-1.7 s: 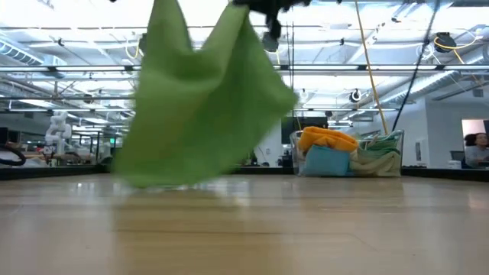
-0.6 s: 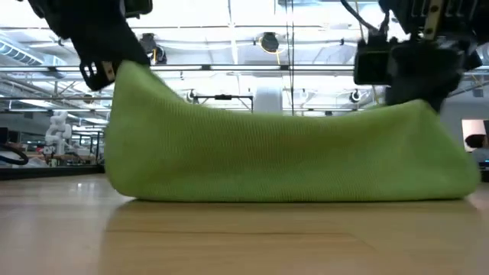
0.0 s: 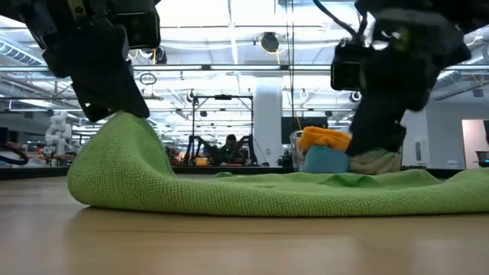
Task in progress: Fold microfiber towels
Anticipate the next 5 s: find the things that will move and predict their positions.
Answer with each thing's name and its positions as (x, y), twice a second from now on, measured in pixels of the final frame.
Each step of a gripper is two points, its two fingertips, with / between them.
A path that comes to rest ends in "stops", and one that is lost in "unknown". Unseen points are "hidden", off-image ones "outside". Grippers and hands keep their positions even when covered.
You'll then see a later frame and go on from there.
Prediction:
green microfiber towel: (279, 183) (279, 183) (279, 175) (294, 140) (306, 143) (313, 174) (318, 180) (321, 183) (323, 184) (335, 184) (315, 182)
robot's left gripper: (147, 116)/(147, 116) (149, 119)/(149, 119) (152, 114)/(152, 113) outside (196, 70)/(196, 70) (216, 125)/(216, 125) (212, 137)/(219, 131) (155, 143)/(170, 125) (134, 183)/(159, 166) (168, 195)/(177, 189) (159, 191)/(160, 191)
robot's right gripper: (347, 128)/(347, 148) (355, 176)/(346, 180) (345, 171)/(344, 171) (422, 9)/(422, 10) (410, 113)/(410, 113) (408, 156)/(408, 156) (399, 152)/(407, 163) (401, 123)/(412, 137) (386, 111)/(397, 127) (368, 90)/(378, 109) (268, 81)/(273, 97)

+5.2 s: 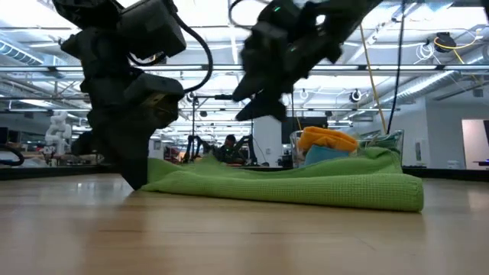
green microfiber towel: (296, 182) (298, 182) (299, 183) (298, 183) (292, 183) (289, 183) (289, 183) (289, 183) (291, 183) (291, 183) (274, 175)
robot's left gripper: (141, 189)/(141, 189) (144, 188)/(145, 188) (156, 186)/(158, 185) (153, 183)/(163, 177) (133, 149)/(149, 139) (120, 162)/(139, 148) (101, 185)/(134, 160) (112, 181)/(143, 157) (133, 187)/(174, 158) (165, 187)/(171, 183) (178, 157)/(179, 156)
robot's right gripper: (235, 98)/(240, 116) (219, 148)/(223, 158) (224, 167)/(229, 172) (232, 182)/(233, 183) (238, 178)/(239, 179) (231, 151)/(238, 163) (219, 165)/(226, 173) (229, 182)/(230, 182) (235, 184)/(236, 184) (235, 183)/(235, 183) (246, 143)/(246, 143)

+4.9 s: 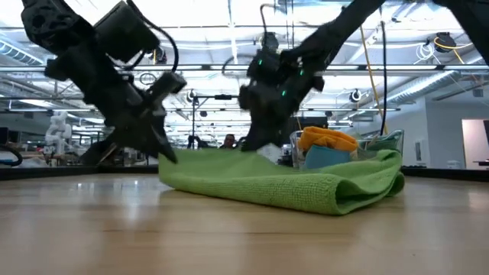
green microfiber towel: (280, 181) (252, 151) (244, 144) (251, 156) (253, 163) (255, 171) (255, 173) (255, 173) (255, 173) (249, 172) (248, 156)
robot's left gripper: (174, 168)/(175, 168) (186, 109)/(187, 109) (198, 76)/(199, 76) (201, 122)/(201, 122) (204, 154)/(207, 149) (230, 96)/(245, 66) (197, 154)/(217, 144) (199, 188)/(210, 173) (210, 174)/(210, 173) (206, 163)/(207, 162) (221, 122)/(222, 121)
robot's right gripper: (243, 158)/(243, 158) (260, 100)/(260, 100) (284, 88)/(284, 88) (308, 129)/(308, 129) (323, 137)/(320, 142) (319, 83)/(315, 104) (293, 118)/(293, 129) (294, 114)/(293, 125) (271, 139)/(269, 150) (272, 168)/(269, 172) (275, 138)/(275, 138)

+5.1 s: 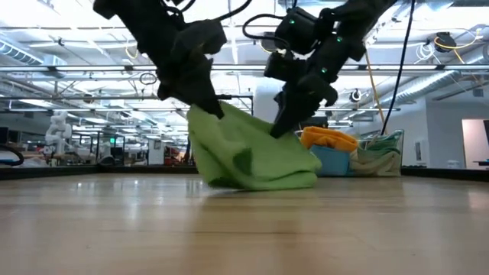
green microfiber towel: (248, 151) (239, 160) (233, 163) (226, 165) (226, 163) (223, 161) (224, 159) (235, 162) (233, 166) stops
robot's left gripper: (218, 118)/(219, 118) (202, 144)/(202, 144) (201, 116)/(201, 116) (190, 151)/(190, 152) (193, 145)/(193, 146) (201, 142)/(201, 142) (181, 162)/(180, 163) (200, 164)/(201, 165) (205, 166)/(205, 168) (205, 163)/(205, 166) (206, 119)/(215, 109)
robot's right gripper: (277, 140)/(277, 140) (274, 149)/(274, 148) (274, 141)/(274, 140) (279, 139)/(279, 137) (277, 111)/(278, 120) (260, 188)/(260, 188) (260, 183)/(260, 183) (285, 123)/(285, 123) (264, 141)/(264, 141) (270, 178)/(270, 178) (268, 176)/(268, 176)

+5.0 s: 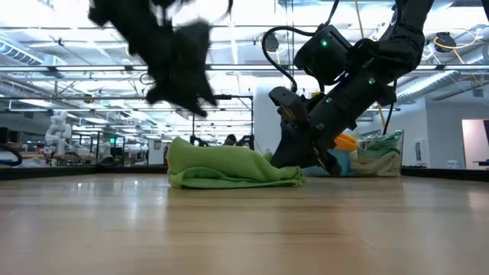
green microfiber towel: (231, 169) (234, 170) (235, 170) (235, 170) (235, 170) (235, 170) (232, 168) (227, 169) (222, 170) stops
robot's left gripper: (206, 112)/(215, 102) (197, 185)/(209, 171) (196, 188)/(197, 187) (197, 187)/(197, 187) (197, 187)/(197, 187) (198, 186)/(198, 186) (198, 182)/(199, 181) (187, 174)/(188, 174) (187, 175)/(189, 174) (185, 177)/(186, 176) (181, 178)/(183, 178)
robot's right gripper: (268, 176)/(268, 176) (268, 176)/(268, 176) (283, 133)/(285, 136) (264, 125)/(266, 127) (254, 136)/(260, 143) (263, 151)/(265, 153) (265, 152)/(265, 152) (272, 155)/(274, 156) (248, 129)/(263, 144) (249, 133)/(256, 143) (244, 157)/(247, 162)

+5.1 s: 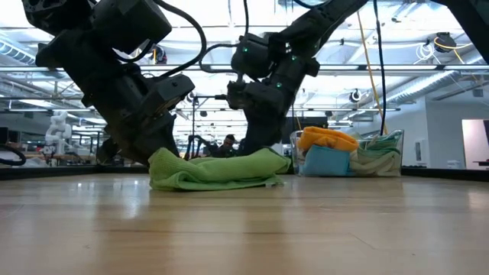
green microfiber towel: (219, 170) (215, 170) (213, 171) (210, 171) (208, 171) (208, 172) (208, 172) (206, 172) (203, 171) (203, 171) (214, 170)
robot's left gripper: (182, 178)/(183, 178) (182, 178)/(183, 178) (181, 178)/(182, 177) (177, 178)/(177, 178) (171, 179)/(172, 179) (171, 179)/(172, 178) (172, 182)/(176, 179) (163, 177)/(173, 169) (166, 173)/(190, 153) (182, 198)/(210, 172) (218, 191)/(220, 190)
robot's right gripper: (245, 158)/(247, 162) (239, 159)/(239, 159) (245, 157)/(245, 157) (258, 168)/(261, 170) (236, 149)/(247, 161) (266, 144)/(272, 148) (249, 109)/(254, 120) (257, 181)/(257, 182) (257, 181)/(257, 181) (257, 181)/(257, 181) (262, 165)/(263, 167)

